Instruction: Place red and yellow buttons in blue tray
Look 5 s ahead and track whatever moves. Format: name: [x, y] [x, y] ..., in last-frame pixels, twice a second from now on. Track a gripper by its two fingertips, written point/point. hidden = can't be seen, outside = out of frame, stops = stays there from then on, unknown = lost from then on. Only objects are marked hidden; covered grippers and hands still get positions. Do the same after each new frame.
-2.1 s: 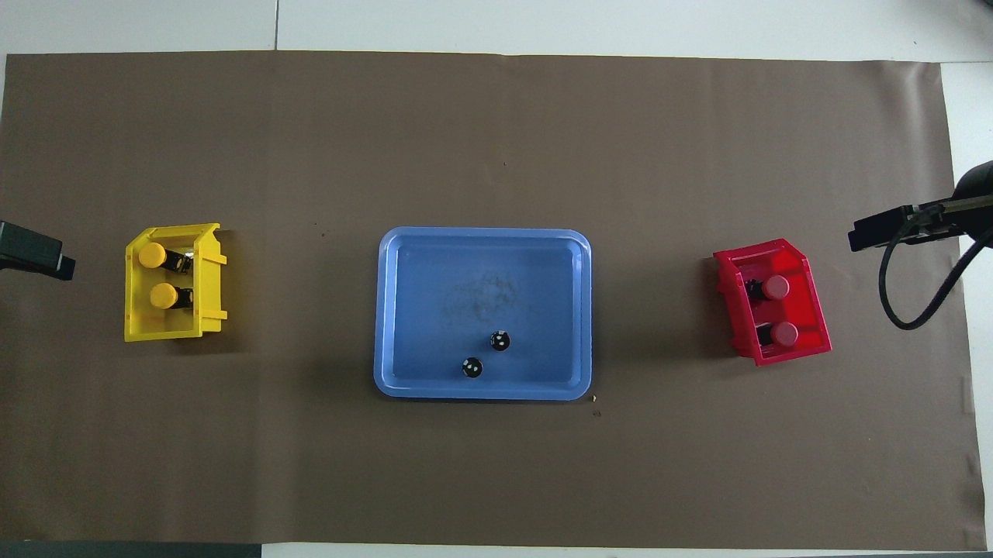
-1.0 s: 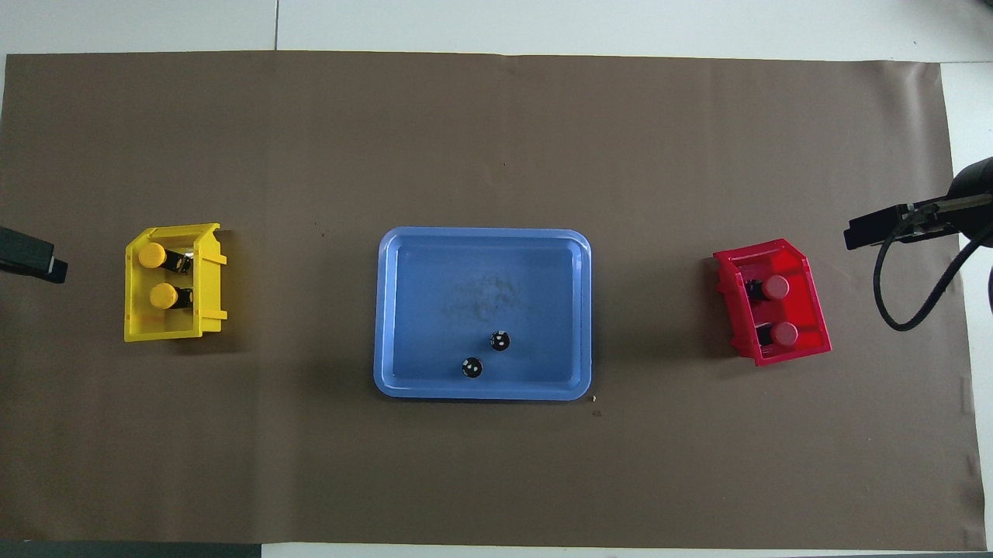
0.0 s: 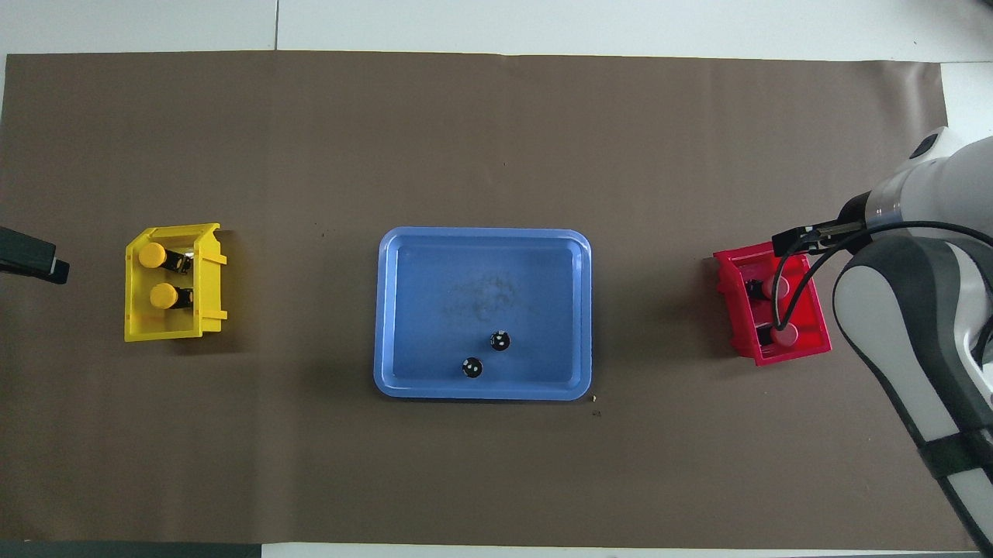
red push button: [770, 288] [770, 288] [770, 288] [770, 288] [770, 288] [770, 288] [756, 260] [665, 230] [534, 246] hidden [492, 265]
robot's left gripper: [56, 272]/outside [61, 277]/outside [76, 283]/outside [103, 277]/[28, 280] [137, 269]/[69, 272] [158, 255]/[101, 257] [166, 247]/[125, 250] [169, 247]/[126, 251] [172, 244]/[131, 256] [172, 245]/[132, 259] [176, 247]/[139, 260]
robot's right gripper: [835, 240]/[780, 248] [815, 261]/[771, 269] [802, 263]/[766, 270] [793, 268]/[760, 275] [790, 276]/[758, 285] [785, 279]/[761, 286] [810, 246]/[784, 254] [667, 215]/[638, 218] [525, 248]/[498, 247] [510, 261]/[484, 260] [577, 220]/[516, 220]

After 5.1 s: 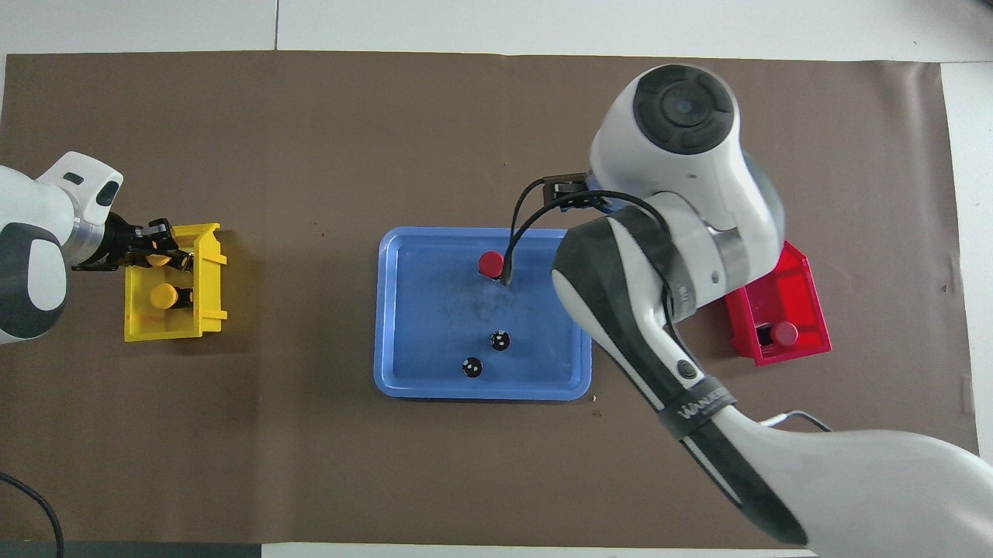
red push button: [779, 333] [779, 333] [779, 333] [779, 333] [779, 333] [779, 333] [779, 333] [779, 333] [781, 332] [788, 319] [746, 271]
yellow push button: [168, 259] [161, 254] [249, 260] [356, 269] [401, 276] [438, 285] [447, 280] stops
robot's left gripper: [172, 249]/[146, 258] [169, 247]/[144, 256] [190, 232]/[160, 232] [369, 261]/[340, 265] [411, 267]/[386, 275] [444, 274]/[421, 285] [456, 269]/[434, 280] [457, 266]/[435, 277] [457, 264]/[435, 276] [460, 263]/[432, 278] [456, 254]/[423, 271]
robot's right gripper: [638, 200]/[574, 203] [776, 265]/[719, 272] [792, 297]/[743, 304] [788, 308]/[752, 315] [797, 312]/[764, 322] [794, 322]/[761, 332] [794, 326]/[762, 337] [804, 329]/[774, 340] [800, 331]/[778, 339] [828, 312]/[803, 321] [756, 263]/[728, 270]

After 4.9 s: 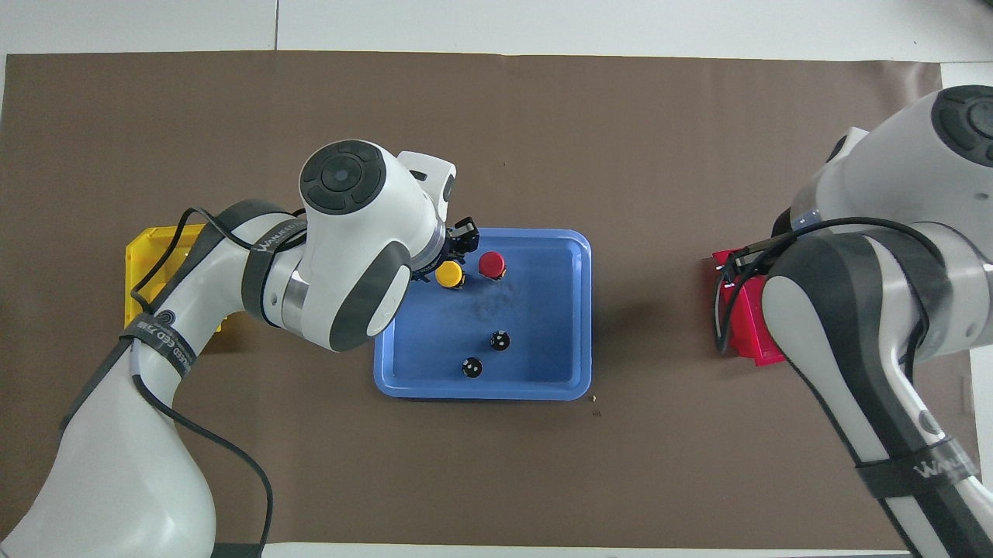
red push button: [746, 271] hidden hidden hidden [560, 262] stops
yellow push button: hidden [171, 296] [171, 296] [171, 296] [171, 296] [171, 296] [171, 296] [171, 296] [163, 290] [138, 270] [254, 260]
robot's left gripper: [460, 257]/[429, 274] [319, 228]/[251, 253] [134, 246]/[58, 248] [126, 261]/[70, 264] [158, 279]/[107, 282] [184, 282]/[136, 287] [182, 282]/[140, 287] [186, 290]/[145, 294] [180, 291]/[154, 294] [131, 262]/[101, 265] [270, 251]/[240, 254]
robot's right gripper: [785, 270]/[756, 279] [627, 250]/[600, 250] [575, 265]/[550, 264] [570, 269]/[546, 268] [606, 252]/[549, 247] [824, 187]/[748, 179] outside/[908, 206] outside/[918, 237] outside/[910, 250] stops

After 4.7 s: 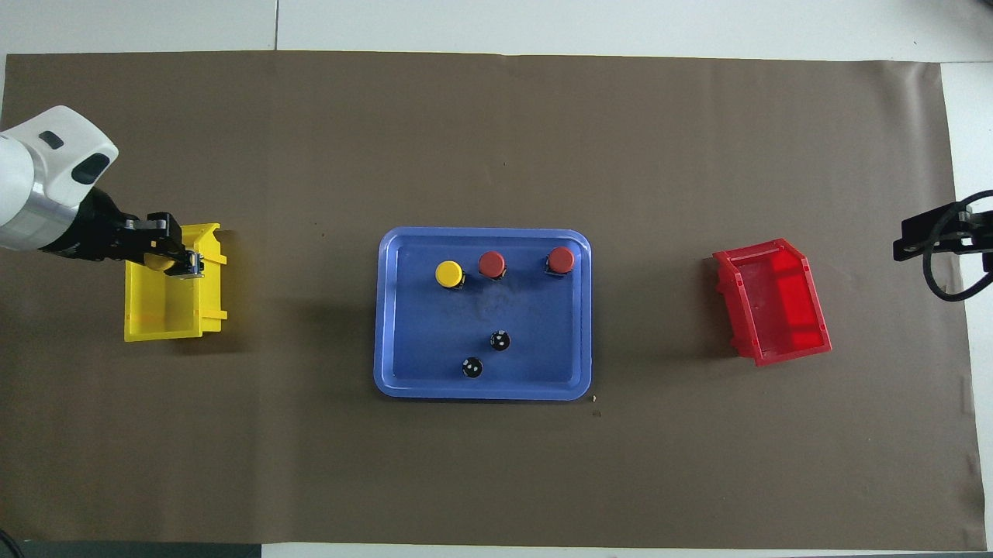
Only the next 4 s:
yellow push button: [171, 262] [322, 259] [394, 265] [405, 270] stops
robot's left gripper: [172, 252]/[141, 256] [336, 249]/[307, 251] [406, 257]/[379, 258] [413, 263]/[387, 264] [419, 267]/[394, 267] [422, 266]/[387, 267] [422, 261]/[385, 263] [349, 265]/[279, 274] [186, 261]/[104, 276]

